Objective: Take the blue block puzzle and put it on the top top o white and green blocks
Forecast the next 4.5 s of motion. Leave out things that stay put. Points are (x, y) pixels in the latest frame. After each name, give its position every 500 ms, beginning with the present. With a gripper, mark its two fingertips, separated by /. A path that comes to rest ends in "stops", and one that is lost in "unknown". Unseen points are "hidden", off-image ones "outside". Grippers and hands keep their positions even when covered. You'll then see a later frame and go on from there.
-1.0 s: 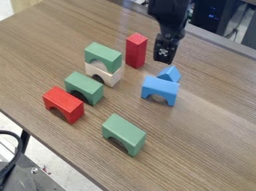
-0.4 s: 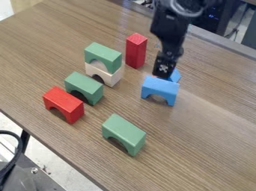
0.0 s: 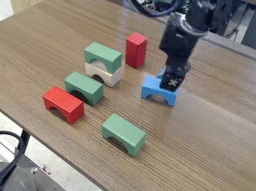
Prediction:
blue arch block: (160, 91) (160, 91) (160, 91) (160, 57) (145, 32) (125, 24) (115, 27) (108, 31) (105, 37) (103, 42)
black robot gripper: (168, 90)/(175, 71) (169, 95)/(174, 79) (169, 101)/(173, 87) (170, 69)/(174, 55) (153, 45)/(159, 32) (129, 35)/(139, 25) (116, 38)/(128, 28) (110, 42)/(121, 32) (106, 48)/(118, 38) (104, 53)/(117, 43)

